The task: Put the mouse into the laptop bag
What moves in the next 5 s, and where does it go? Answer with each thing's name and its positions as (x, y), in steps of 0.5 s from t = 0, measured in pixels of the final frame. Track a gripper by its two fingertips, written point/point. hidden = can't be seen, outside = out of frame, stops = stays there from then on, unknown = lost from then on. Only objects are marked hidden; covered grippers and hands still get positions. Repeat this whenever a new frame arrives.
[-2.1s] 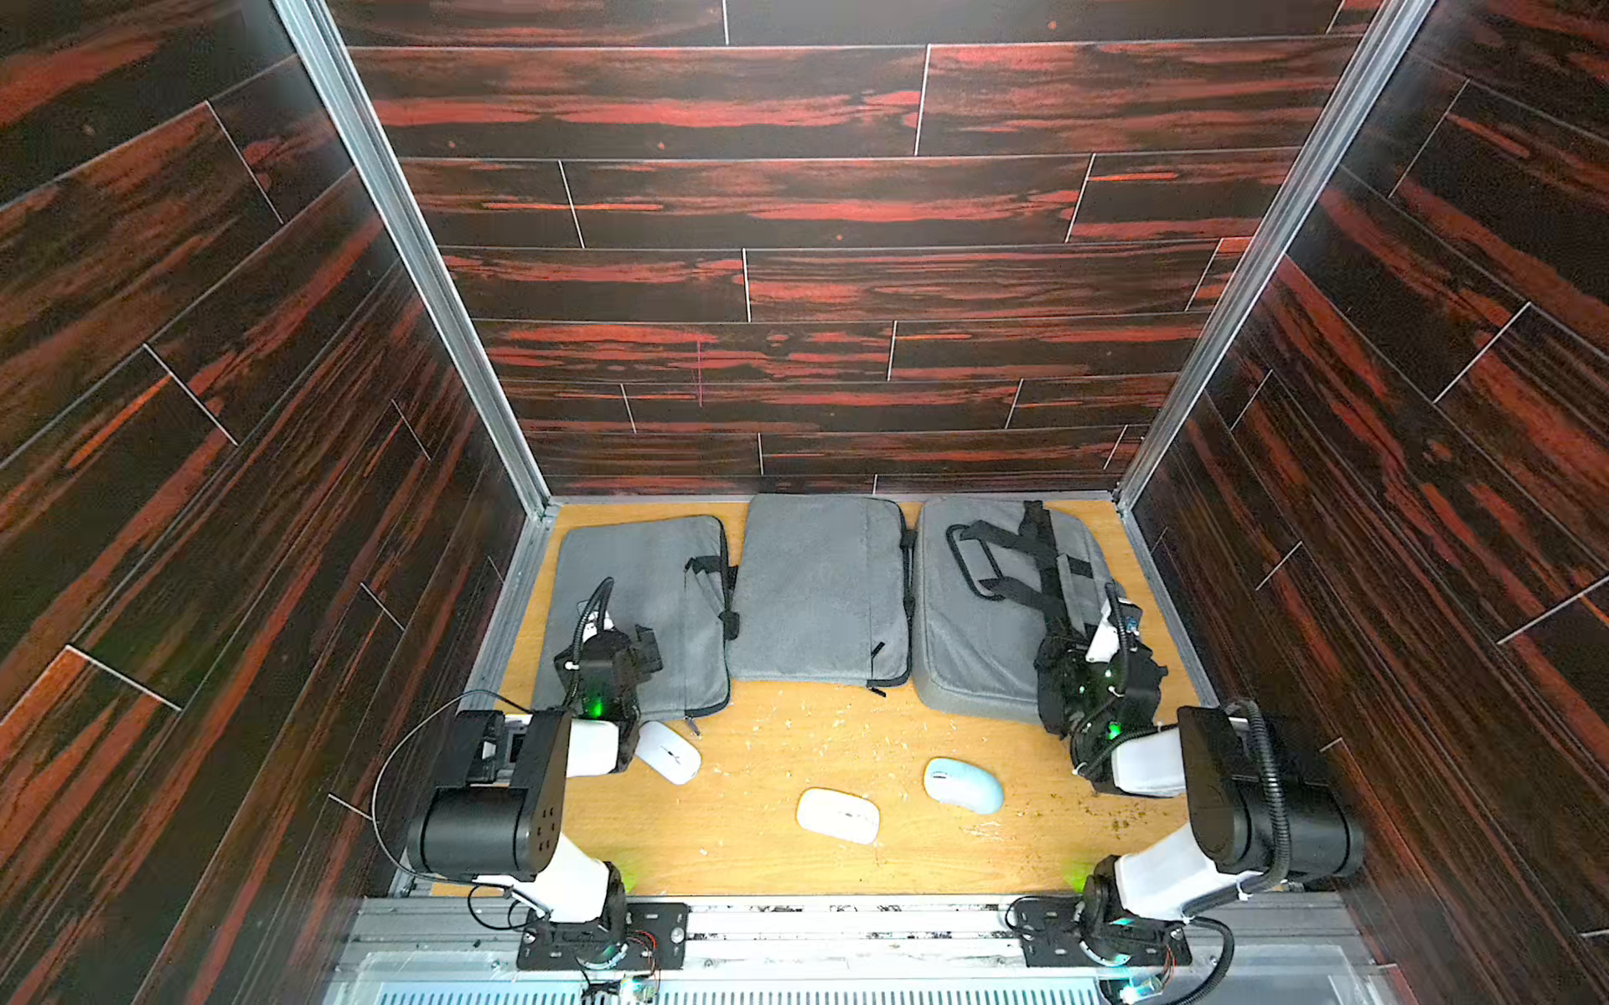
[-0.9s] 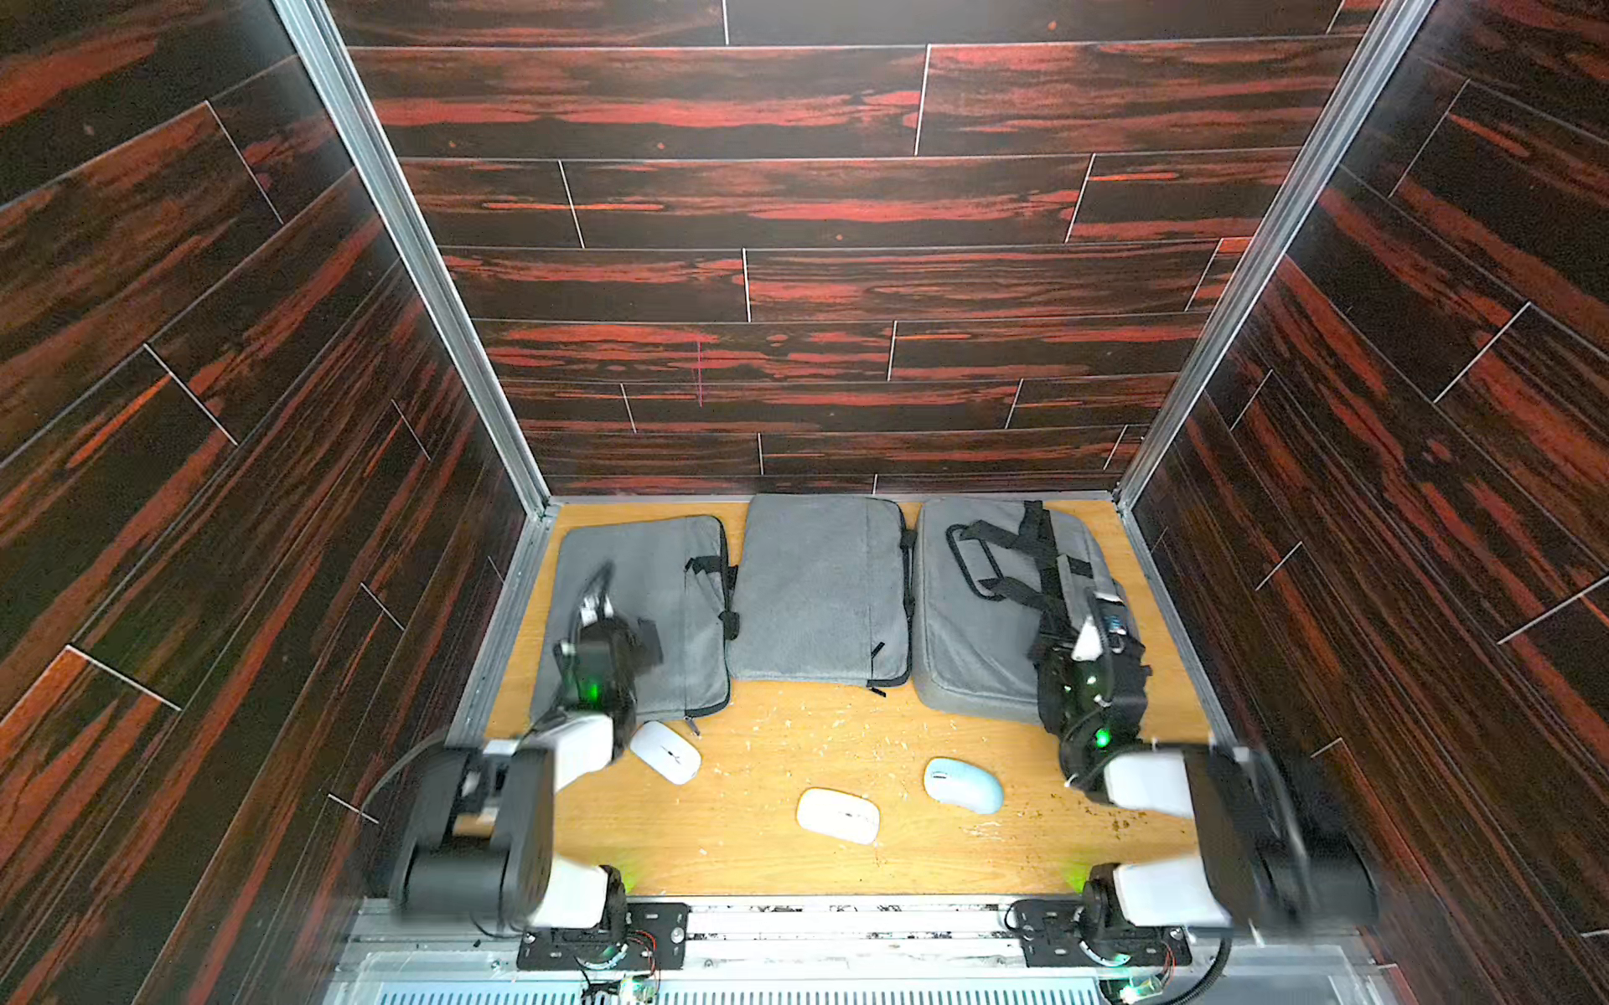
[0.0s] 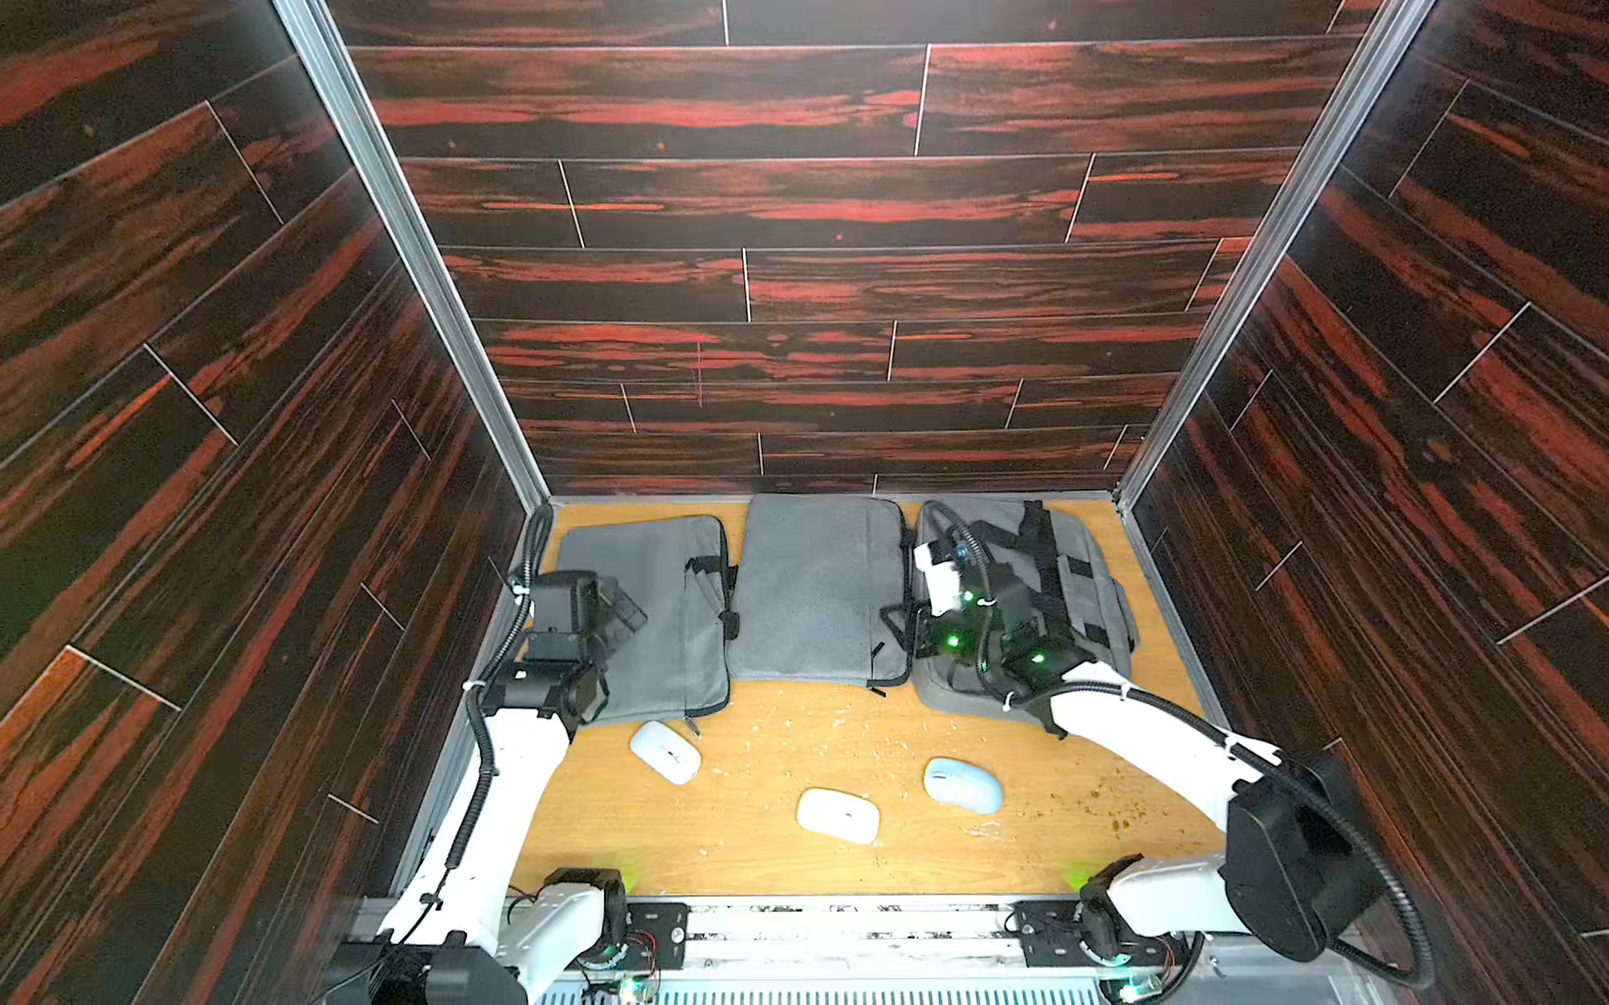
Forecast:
flat grey laptop sleeve: (820, 588) (820, 588) (820, 588) (820, 588) (820, 588) (820, 588) (821, 587) (822, 586) (796, 590) (691, 603) (681, 603)
robot's left gripper: (568, 641)/(620, 596) (605, 671)/(653, 634) (698, 559)/(743, 542) (717, 549)/(759, 538) (714, 555)/(755, 543) (737, 553)/(774, 540) (753, 552)/(782, 541) (767, 545)/(770, 544) (739, 523)/(743, 521) (604, 582)/(608, 578) (606, 561)/(610, 558)
robot's right gripper: (886, 610)/(901, 608) (870, 636)/(894, 634) (901, 590)/(928, 593) (887, 556)/(913, 559) (879, 566)/(910, 570) (877, 566)/(907, 571) (878, 565)/(905, 571) (901, 571)/(901, 571) (871, 565)/(871, 565) (759, 533)/(759, 533) (765, 553)/(765, 553)

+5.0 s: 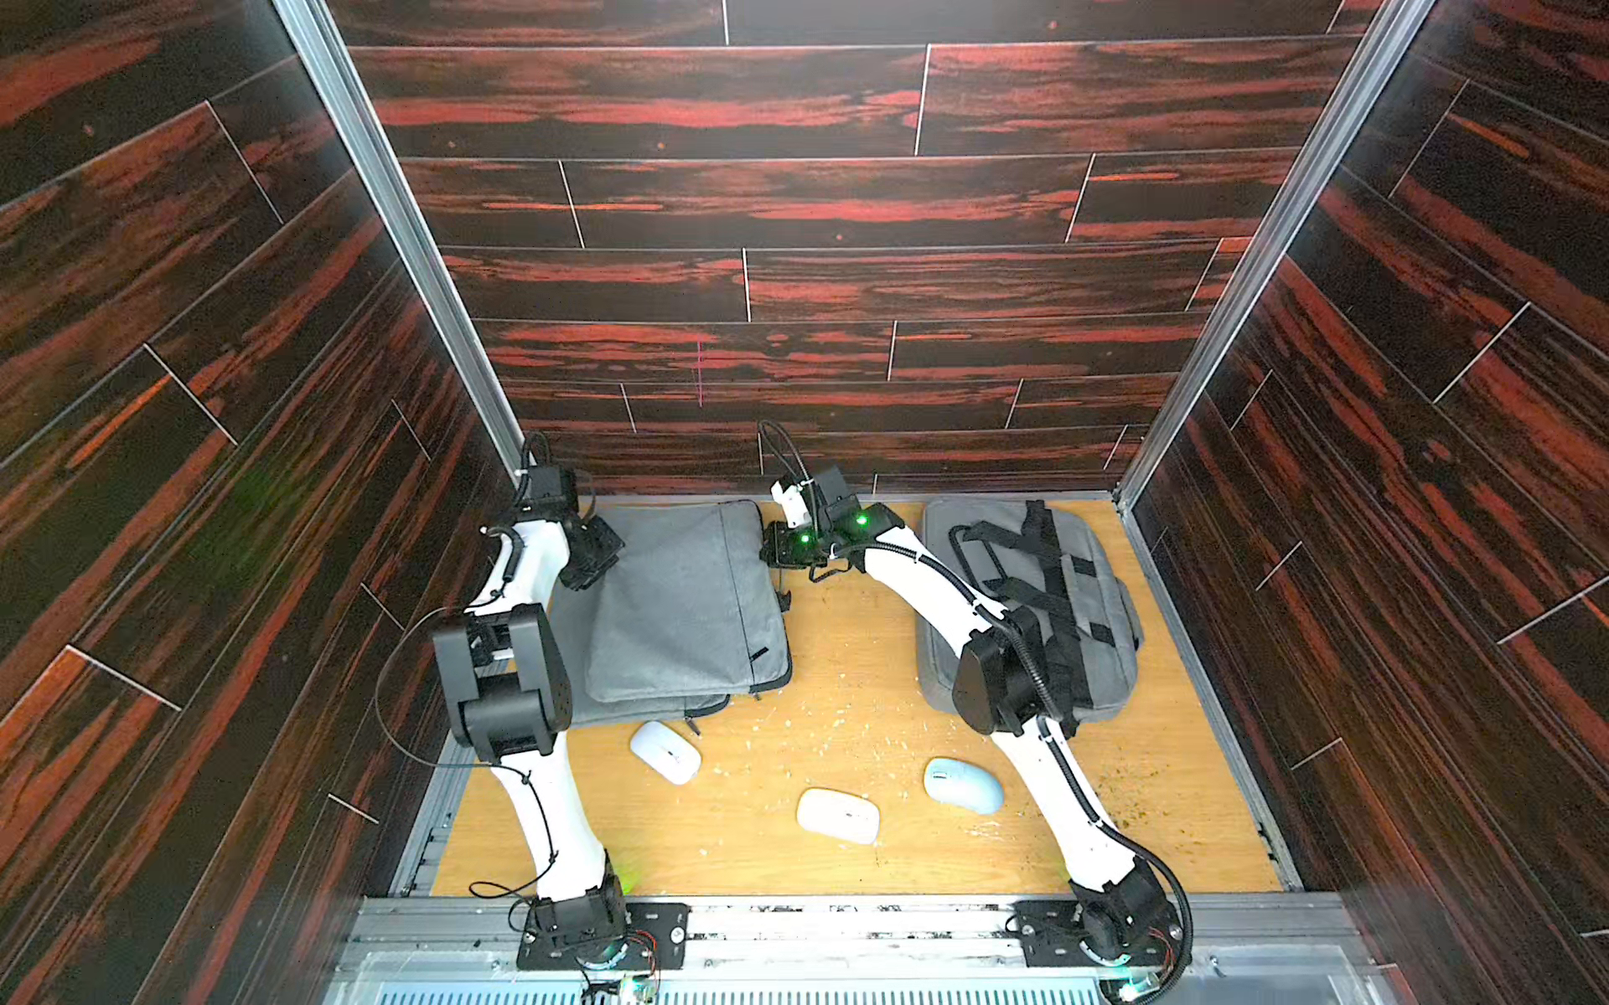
grey laptop bag with black straps: (1021, 611) (1021, 611) (1021, 611) (1015, 607) (987, 592) (975, 598) (975, 598) (974, 598) (968, 600) (965, 616) (963, 616)
robot's left gripper: (606, 561)/(610, 558) (582, 568)/(608, 543) (743, 497)/(781, 483) (871, 574)/(904, 574) (841, 597)/(873, 598) (838, 583)/(873, 584) (835, 617)/(873, 617) (849, 615)/(885, 615) (854, 606)/(887, 605) (847, 580)/(879, 578) (841, 555)/(875, 555)
robot's right gripper: (765, 553)/(765, 553) (759, 564)/(779, 565) (926, 573)/(944, 577) (1027, 672)/(1030, 674) (903, 637)/(908, 638) (906, 589)/(917, 592) (1063, 557)/(1090, 573) (1069, 570)/(1103, 589) (1075, 604)/(1075, 604) (1061, 665)/(1075, 677) (1034, 606)/(1053, 613)

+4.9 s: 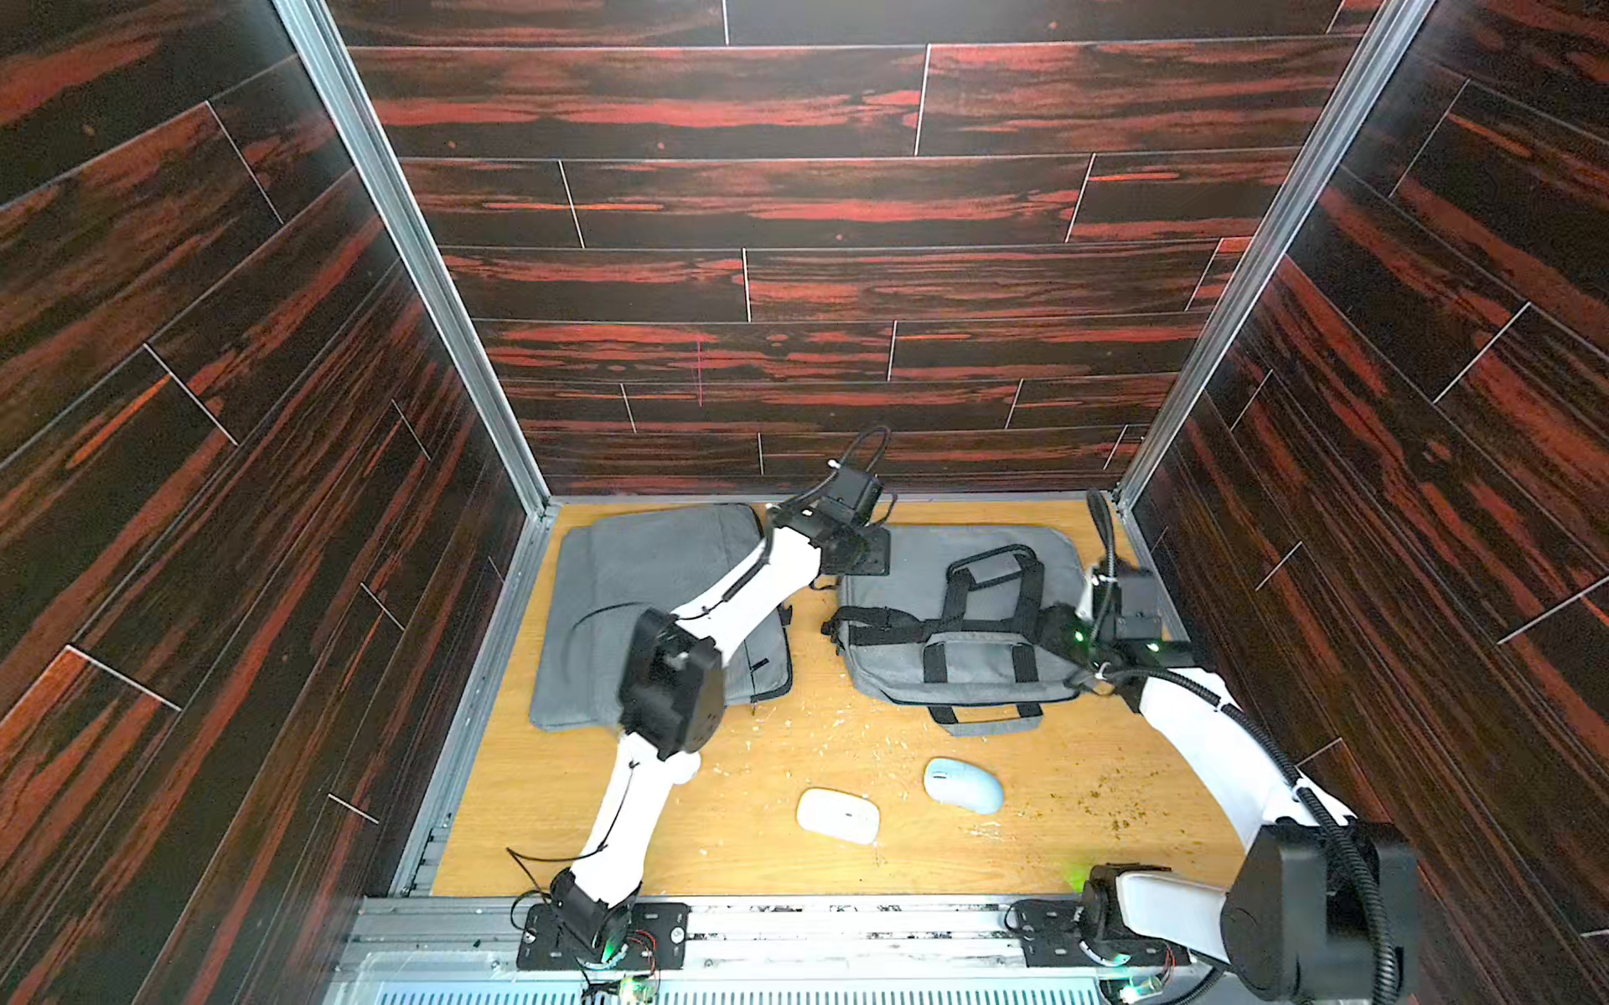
grey laptop bag with black straps: (963, 616) (963, 616) (965, 616) (973, 620) (981, 625) (986, 628) (987, 628) stops
robot's left gripper: (853, 554)/(886, 553) (787, 602)/(824, 599) (815, 629)/(850, 624) (852, 600)/(885, 594) (857, 575)/(888, 570) (796, 583)/(822, 577) (759, 617)/(785, 609) (748, 630)/(778, 619) (755, 630)/(784, 619) (790, 636)/(822, 627) (829, 636)/(853, 631)
robot's right gripper: (1046, 625)/(1065, 634) (988, 598)/(991, 599) (984, 621)/(986, 621) (984, 636)/(984, 636) (982, 648)/(982, 648) (940, 630)/(955, 631) (857, 629)/(877, 624) (841, 645)/(868, 634) (868, 639)/(868, 639) (875, 647)/(875, 647) (881, 650)/(882, 650)

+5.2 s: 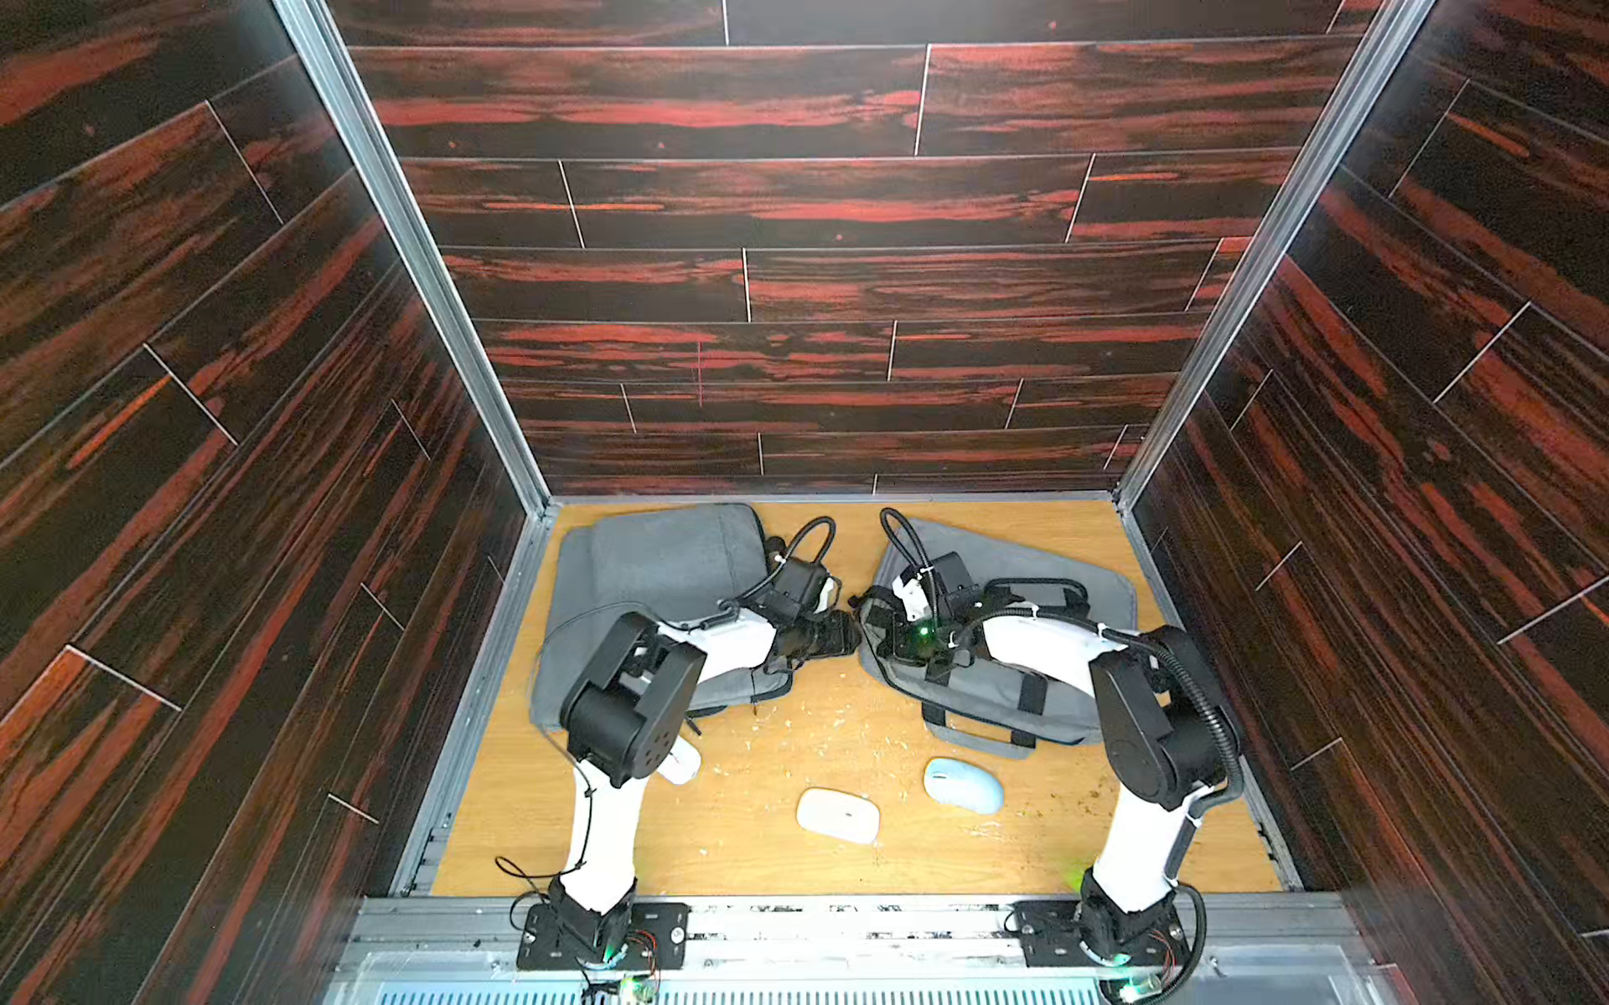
robot's left gripper: (832, 639)/(859, 634) (838, 620)/(861, 622) (849, 617)/(868, 622) (860, 617)/(863, 618) (857, 615)/(858, 616) (859, 621)/(878, 623) (870, 614)/(890, 610) (874, 610)/(888, 601) (878, 615)/(888, 600) (893, 616)/(900, 602) (894, 614)/(900, 600)
robot's right gripper: (882, 649)/(882, 649) (882, 649)/(883, 649) (884, 646)/(885, 646) (883, 643)/(883, 643) (895, 634)/(895, 634) (903, 625)/(903, 625) (908, 631)/(909, 631) (915, 628)/(916, 628) stops

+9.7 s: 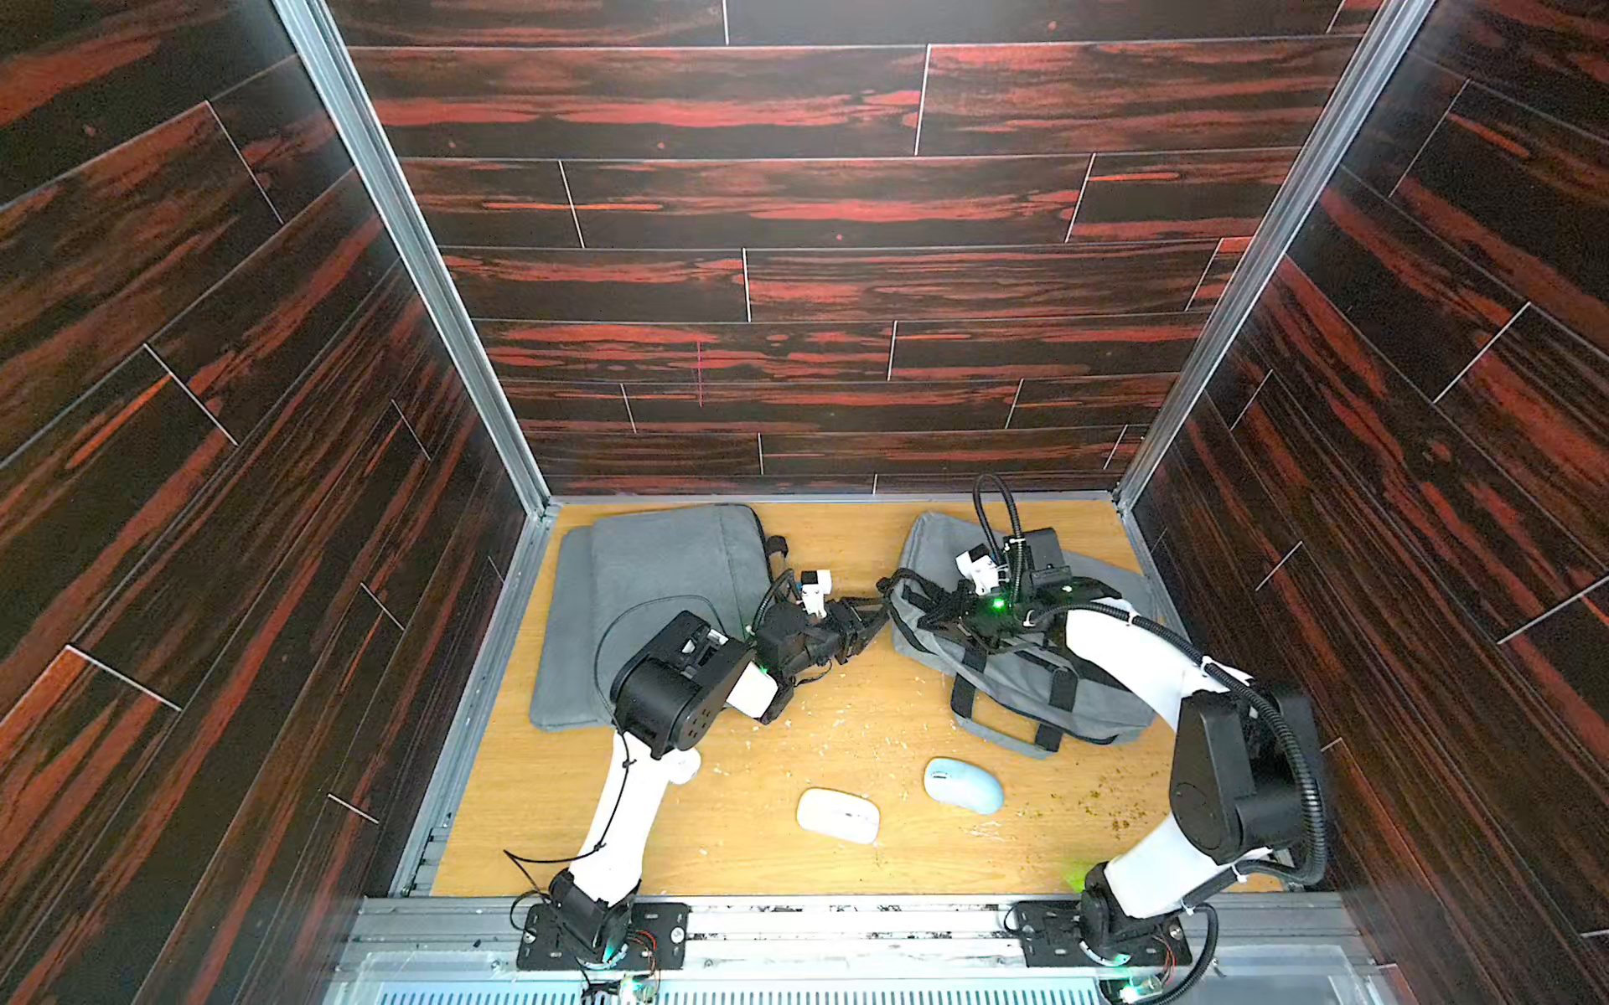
grey laptop bag with black straps: (1031, 628) (1024, 628) (1017, 626) (1016, 620) (1018, 618) (1018, 616) (1020, 616) (1012, 618) (973, 597) stops
robot's left gripper: (884, 608)/(887, 597) (879, 612)/(882, 601) (874, 614)/(877, 603) (882, 641)/(883, 639) (888, 669)/(889, 669) (871, 510)/(895, 502) (887, 579)/(919, 580) (900, 594)/(904, 594) (866, 631)/(871, 631) (904, 670)/(930, 669) (874, 623)/(904, 619)
robot's right gripper: (923, 623)/(923, 623) (925, 625)/(925, 625) (903, 603)/(903, 604) (905, 608)/(906, 608) (897, 607)/(911, 612) (980, 666)/(1003, 674) (1048, 681)/(1079, 705) (1054, 691)/(1070, 709) (1030, 617)/(1045, 631) (974, 596)/(995, 599) (945, 695)/(950, 695)

